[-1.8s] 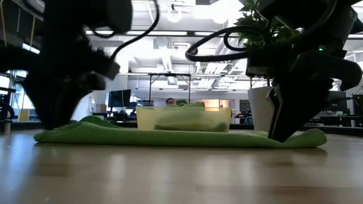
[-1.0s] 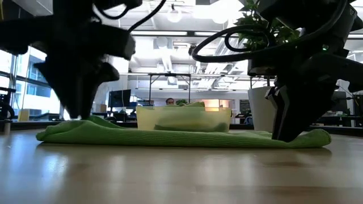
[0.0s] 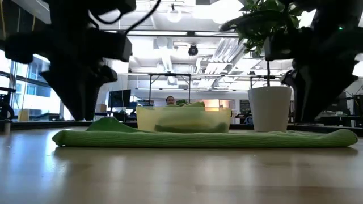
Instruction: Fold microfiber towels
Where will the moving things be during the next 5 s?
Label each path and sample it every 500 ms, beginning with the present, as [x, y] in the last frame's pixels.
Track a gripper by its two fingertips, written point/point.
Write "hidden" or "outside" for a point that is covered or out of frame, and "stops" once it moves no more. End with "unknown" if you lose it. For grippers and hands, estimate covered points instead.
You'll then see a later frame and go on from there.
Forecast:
green microfiber towel: [203, 139] [202, 139] [200, 139] [195, 139] [193, 139] [196, 140] [200, 140] [253, 135] [275, 120] [257, 117] [239, 120]
robot's left gripper: [88, 120]/[80, 120] [108, 126]/[102, 128] [100, 142]/[94, 144] [87, 146]/[82, 147] [86, 146]/[82, 147] [127, 94]/[125, 88] [145, 34]/[144, 24] outside outside outside outside
robot's right gripper: [303, 124]/[297, 124] [301, 101]/[300, 102] [317, 127]/[323, 131] [293, 121]/[311, 132] [281, 136]/[298, 143] [289, 147]/[297, 149] [299, 148]/[299, 148] [336, 113]/[336, 113] [295, 70]/[295, 70] [238, 88]/[238, 88] [202, 78]/[202, 78]

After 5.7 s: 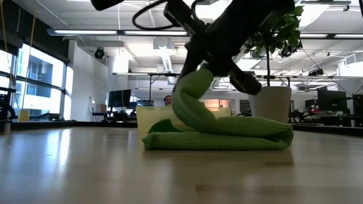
green microfiber towel: [217, 126] [208, 135] [208, 135] [208, 135] [206, 134] [195, 130] [183, 115] [177, 103] [175, 94] [171, 94] [175, 95]
robot's left gripper: outside outside outside [133, 2]/outside [134, 3]/outside [134, 3]/outside outside outside outside outside outside
robot's right gripper: [177, 91]/[177, 91] [162, 79]/[178, 95] [251, 83]/[267, 90] [245, 115]/[263, 130] [225, 131]/[245, 146] [234, 140]/[236, 141] [199, 98]/[199, 98] [185, 80]/[185, 80] [186, 82]/[186, 82] [177, 82]/[177, 82] [182, 87]/[182, 87]

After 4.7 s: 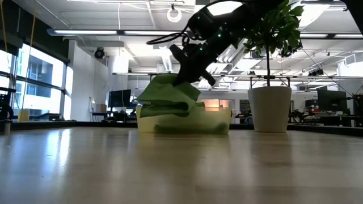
green microfiber towel: [168, 97] [179, 93] [180, 99] [181, 105] [181, 112] stops
robot's left gripper: outside outside outside outside outside outside outside outside outside outside [146, 10]/[150, 1]
robot's right gripper: [175, 87]/[175, 87] [187, 82]/[187, 82] [189, 91]/[189, 91] [184, 96]/[184, 96] [188, 90]/[189, 84] [205, 76]/[209, 78] [271, 77]/[269, 78] outside outside outside [229, 113]/[229, 113]

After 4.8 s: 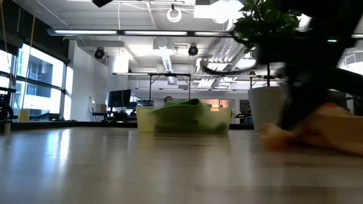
orange microfiber towel: [335, 131] [196, 131] [183, 144] [183, 144] [183, 144] [192, 145] [200, 145] [201, 144] [196, 139] [184, 110] [210, 82]
robot's left gripper: outside [144, 13]/[147, 4] [139, 18]/[139, 11] [129, 23]/[129, 16] [129, 23]/[130, 15] [129, 23]/[130, 15] [129, 23]/[130, 15] [128, 22]/[128, 13] [123, 40]/[123, 33] [168, 24]/[169, 14] [204, 38]/[207, 31]
robot's right gripper: [288, 130]/[288, 130] [176, 71]/[176, 71] [175, 63]/[181, 80] [229, 84]/[227, 95] [239, 128]/[230, 125] [246, 150]/[242, 146] [259, 121]/[256, 123] [262, 112]/[260, 114] [265, 109]/[265, 109] [230, 9]/[230, 9] outside

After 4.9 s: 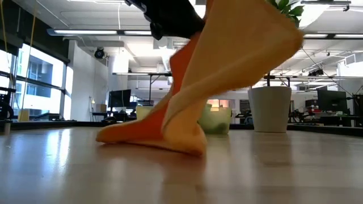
orange microfiber towel: [213, 79] [200, 93] [192, 84] [188, 86] [192, 85] [190, 48] [181, 48] [174, 73] [175, 84] [191, 104] [196, 125]
robot's left gripper: [202, 36]/[206, 28] [193, 52]/[197, 47] [158, 80]/[160, 79] [142, 105]/[143, 105] [125, 76]/[125, 76] outside [127, 2]/[127, 2] [106, 15]/[106, 15] [15, 32]/[15, 32] [91, 68]/[91, 68] [93, 105]/[93, 105]
robot's right gripper: outside outside outside outside outside outside outside [260, 28]/[260, 28] [322, 29]/[322, 29] [304, 62]/[304, 62] [287, 97]/[287, 97]

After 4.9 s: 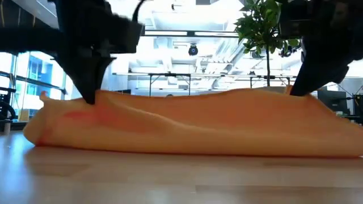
orange microfiber towel: [197, 125] [193, 127] [191, 130] [190, 132] [190, 134] [190, 136] [189, 138] [183, 136] [186, 136] [203, 139] [207, 139]
robot's left gripper: [92, 102]/[92, 102] [109, 104]/[109, 104] [116, 110]/[116, 110] [118, 111]/[118, 111] [123, 110]/[120, 111] [104, 106]/[93, 109] [91, 125]/[73, 126] [57, 134]/[40, 136] [53, 134]/[38, 137] [65, 112]/[49, 112] [106, 129]/[96, 130]
robot's right gripper: [292, 97]/[292, 97] [280, 102]/[280, 102] [277, 107]/[278, 108] [280, 103]/[284, 108] [285, 139]/[289, 141] [286, 144]/[291, 146] [287, 145]/[291, 147] [291, 147]/[295, 148] [296, 150]/[300, 150] [292, 122]/[294, 125] [313, 133]/[315, 138]

